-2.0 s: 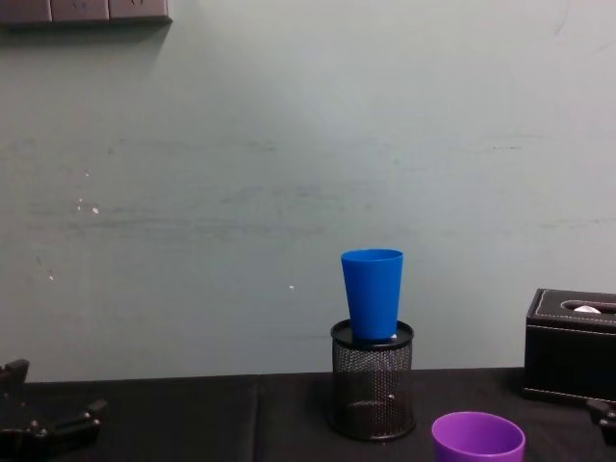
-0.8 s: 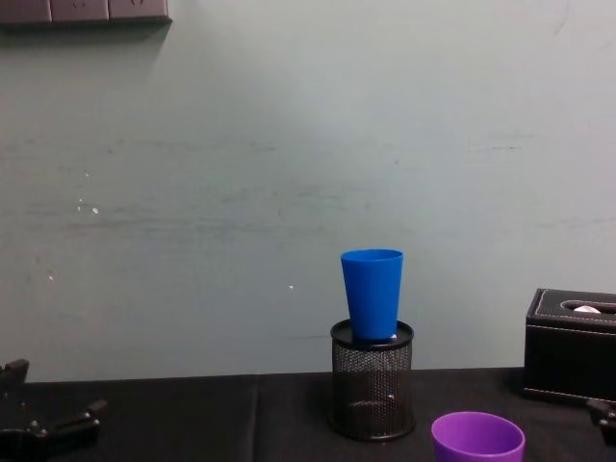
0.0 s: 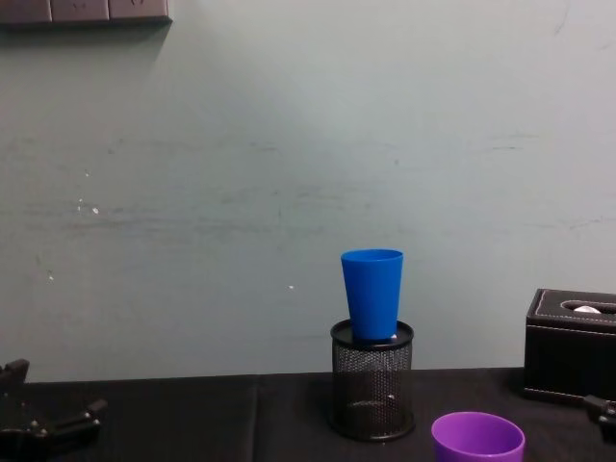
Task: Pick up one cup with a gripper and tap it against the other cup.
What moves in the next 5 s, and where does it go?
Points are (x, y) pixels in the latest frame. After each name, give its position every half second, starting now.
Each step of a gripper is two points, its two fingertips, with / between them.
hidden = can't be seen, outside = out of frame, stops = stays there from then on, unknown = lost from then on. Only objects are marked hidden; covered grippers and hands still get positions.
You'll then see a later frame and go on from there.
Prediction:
robot's right gripper: (593, 408)/outside (584, 430)/outside outside outside/(593, 439) outside/(557, 441) outside/(537, 442) outside/(526, 439) outside/(509, 434) outside/(496, 435) outside/(494, 436) outside/(487, 439)

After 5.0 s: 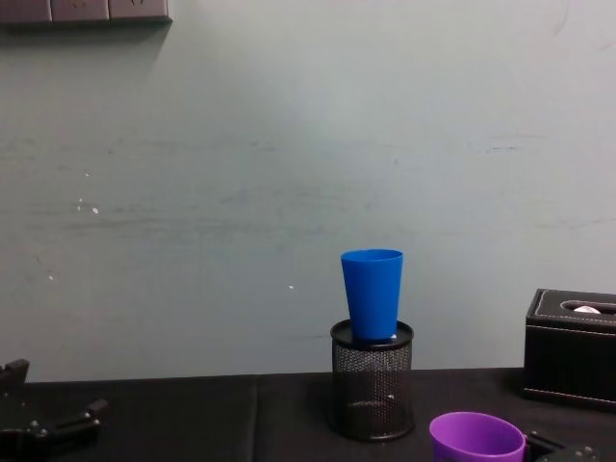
purple plastic cup: (475, 460) (475, 460) (475, 453) (475, 443) (475, 434) (477, 381) (479, 350) (479, 335) (480, 319) (478, 317) (454, 312)
robot's right gripper: outside/(487, 439) outside/(486, 440) outside/(486, 440) outside/(486, 440) (442, 425)/(485, 401) (442, 370)/(488, 352) (447, 293)/(493, 280) (447, 292)/(493, 278) (447, 295)/(493, 281) (446, 296)/(491, 283) (423, 293)/(467, 280)

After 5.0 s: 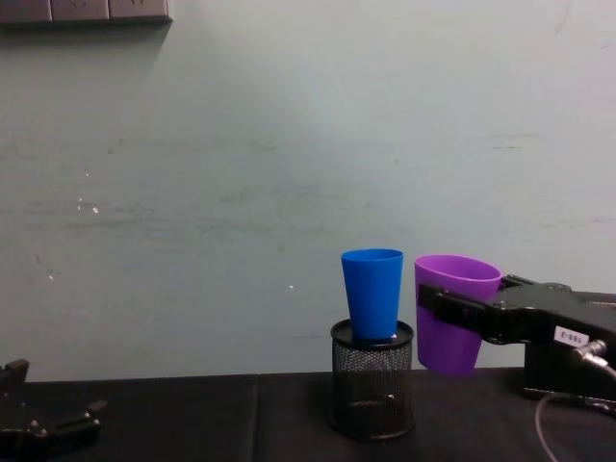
purple plastic cup: (454, 312) (440, 307) (427, 296) (415, 289) (406, 285) (405, 283) (409, 284) (418, 287) (438, 296) (461, 308) (485, 327)
robot's right gripper: (423, 293)/(467, 280) (411, 289)/(453, 277) (400, 280)/(441, 269) (388, 272)/(428, 261) (381, 267)/(420, 256) (376, 264)/(415, 252) (384, 266)/(424, 256) (390, 270)/(430, 259) (409, 278)/(451, 265) (431, 290)/(473, 277) (454, 308)/(497, 294)

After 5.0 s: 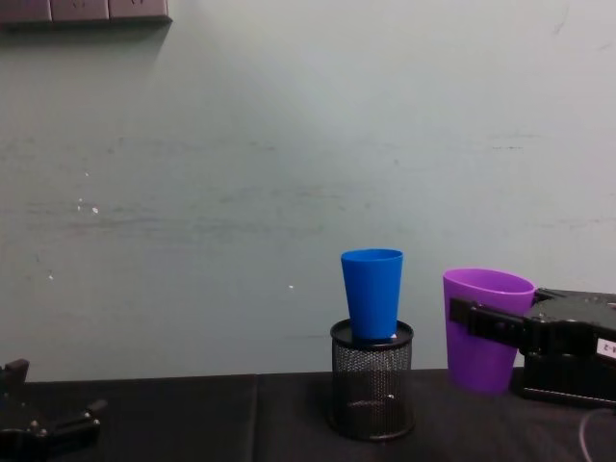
purple plastic cup: (485, 327) (484, 326) (483, 326) (486, 338) (489, 352) (484, 400) (468, 438) (466, 452) (466, 460) stops
robot's right gripper: (454, 308)/(497, 294) (453, 307)/(496, 294) (452, 307)/(495, 293) (452, 306)/(495, 293) (457, 331)/(499, 316) (452, 385)/(494, 367) (437, 427)/(479, 404) (435, 442)/(476, 418) (435, 454)/(475, 429) (438, 460)/(478, 435) (437, 460)/(477, 434)

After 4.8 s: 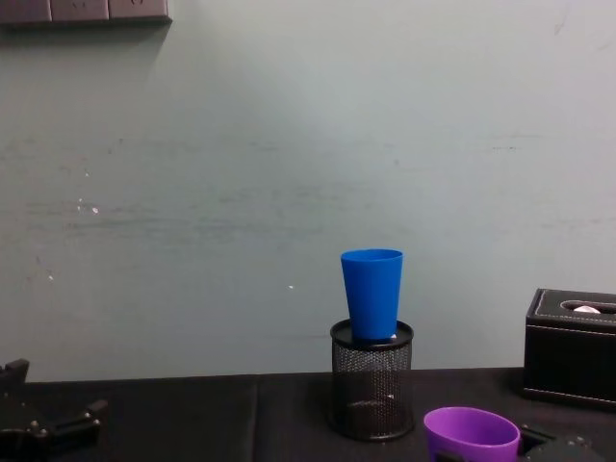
robot's right gripper: (439, 460)/(479, 434) (435, 457)/(475, 429) (435, 458)/(474, 429) outside/(482, 425) outside/(484, 425) outside/(484, 425) (429, 459)/(483, 420) (432, 440)/(488, 400) (437, 412)/(492, 373) (438, 409)/(492, 370) (446, 400)/(503, 366)

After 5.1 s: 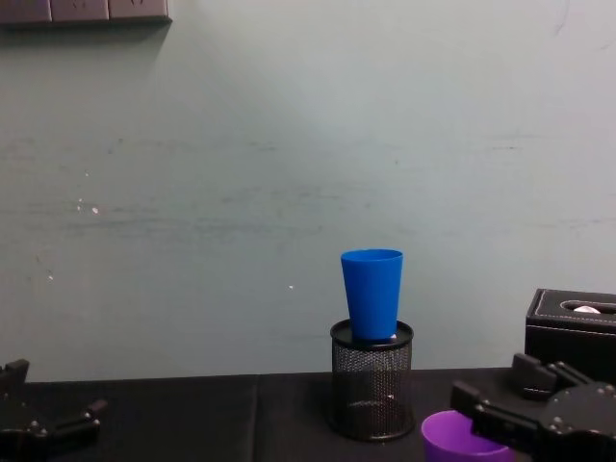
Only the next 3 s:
robot's right gripper: (451, 395)/(510, 364) (497, 378)/(567, 358) (518, 388)/(592, 369) (528, 413)/(604, 396) (529, 429)/(604, 417) stops

